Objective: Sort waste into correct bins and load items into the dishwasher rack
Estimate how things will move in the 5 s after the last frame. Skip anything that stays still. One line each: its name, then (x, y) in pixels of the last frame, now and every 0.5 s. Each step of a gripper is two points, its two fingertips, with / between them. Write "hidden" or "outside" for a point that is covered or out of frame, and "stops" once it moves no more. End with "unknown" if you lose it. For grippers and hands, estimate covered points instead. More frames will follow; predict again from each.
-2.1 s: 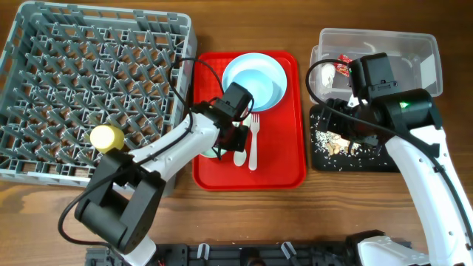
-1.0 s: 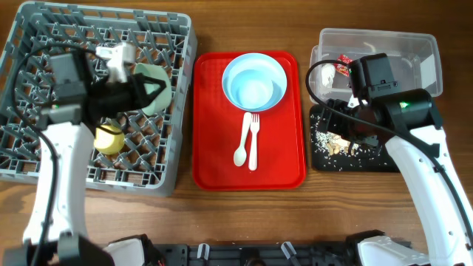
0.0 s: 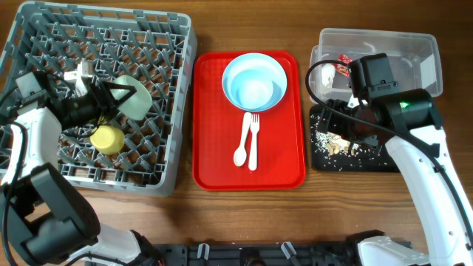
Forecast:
pale green bowl: (132, 98) (130, 103) (129, 108) (129, 108) hidden (129, 108) stops
light blue bowl: (251, 89) (251, 89) (251, 89) (251, 89) (251, 89) (251, 89) (251, 89) (241, 84) (225, 76) (190, 56) (161, 55)
light blue plate: (254, 82) (254, 82) (254, 82) (254, 82) (254, 82) (254, 82) (254, 82) (245, 86) stops
robot's left gripper: (131, 97)/(135, 90) (113, 109)/(125, 90) (105, 99)/(124, 85) (166, 82)/(202, 80) (223, 68)/(257, 73) (254, 83)/(284, 93) (256, 99)/(267, 102) (259, 97)/(260, 97) (250, 77)/(250, 77) (184, 47)/(184, 47) (164, 48)/(164, 48)
robot's right gripper: (323, 122)/(353, 132) (323, 122)/(353, 132) (323, 123)/(353, 133) (336, 120)/(370, 136) (366, 122)/(400, 146) (365, 125)/(400, 147) stops

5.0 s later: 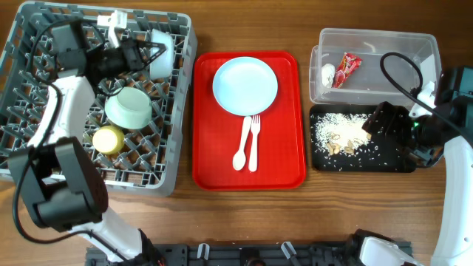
light blue bowl: (161, 55) (148, 62) (140, 67) stops
robot's left gripper: (164, 48)/(164, 48) (151, 52)/(151, 52) (123, 65)/(126, 52) (98, 71)/(102, 54) (123, 86)/(148, 68) (171, 111)/(209, 104) (206, 118)/(243, 118) (216, 130)/(250, 132) (216, 131)/(248, 133) (217, 131)/(249, 135) (224, 138)/(242, 140)

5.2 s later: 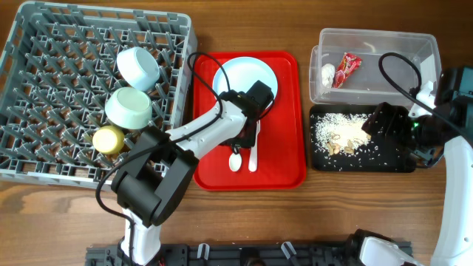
cream plastic spoon: (238, 145) (238, 145) (237, 146) (198, 118) (168, 104) (160, 109) (161, 112) stops
robot's left gripper: (227, 140)/(241, 142) (236, 146)/(240, 146) (237, 146)/(237, 146) (216, 117)/(216, 117) (161, 99)/(161, 99) (155, 105)/(162, 105) (163, 107)/(179, 105) (234, 112)/(260, 115) (247, 134)/(267, 137) (246, 135)/(265, 139) (247, 136)/(261, 139)

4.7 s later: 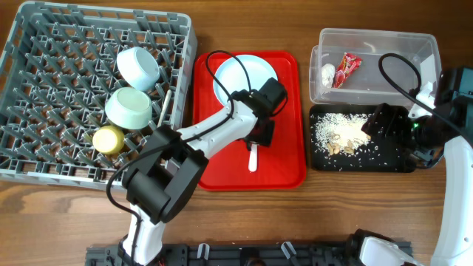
light blue plate: (245, 83) (245, 83) (245, 83) (245, 83) (245, 83) (245, 83) (245, 83) (245, 83) (245, 83) (241, 88) (230, 102)
white plastic fork: (254, 143) (254, 143) (252, 143) (234, 131) (204, 109) (170, 103) (162, 109) hidden hidden (163, 115) (163, 115)
robot's left gripper: (246, 135)/(265, 140) (246, 136)/(261, 139) (249, 138)/(254, 140) (249, 141)/(249, 142) (212, 100)/(213, 100) (164, 89)/(165, 89) (154, 95)/(168, 96) (200, 80)/(221, 84) (255, 91)/(272, 98) (246, 113)/(255, 117) (244, 128)/(251, 132)

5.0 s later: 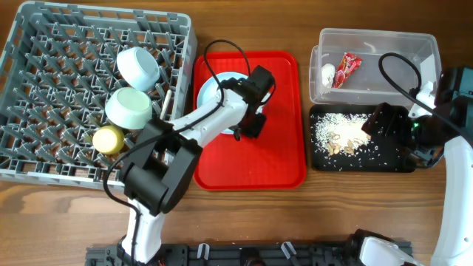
light blue plate: (229, 103) (223, 108) (224, 107) (205, 87) (178, 62) (177, 68) (175, 75) (174, 80) stops
robot's left gripper: (244, 128)/(251, 132) (248, 129)/(248, 129) (249, 126)/(249, 126) (236, 87)/(236, 87) (189, 57)/(189, 57) (175, 62)/(176, 62) (150, 71)/(175, 60) (113, 115)/(149, 98) (112, 130)/(151, 116) (106, 158)/(148, 150) (107, 167)/(150, 158)
robot's right gripper: (364, 127)/(399, 148) (364, 127)/(399, 148) (364, 128)/(399, 148) (364, 128)/(399, 148) (364, 128)/(399, 148) (364, 128)/(399, 148) (363, 126)/(399, 146) (331, 108)/(367, 114) (338, 109)/(377, 112) (354, 145)/(400, 145) (353, 146)/(399, 146)

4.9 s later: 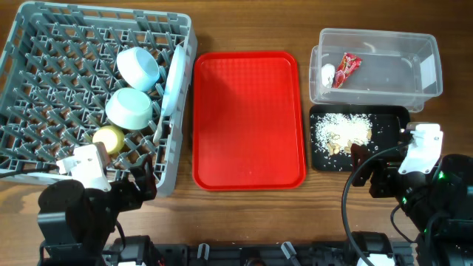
robot's left gripper: (107, 164)/(149, 156) (108, 169)/(150, 161) (109, 170)/(151, 161) (109, 170)/(151, 161) (109, 170)/(151, 161) (109, 170)/(151, 161) (109, 170)/(151, 161) (109, 170)/(151, 161) (103, 170)/(146, 162) (122, 150)/(160, 147) (127, 140)/(164, 140)
robot's right gripper: (353, 146)/(399, 146) (356, 144)/(403, 143) (344, 138)/(390, 128) (332, 135)/(374, 126) (322, 141)/(361, 132) stops

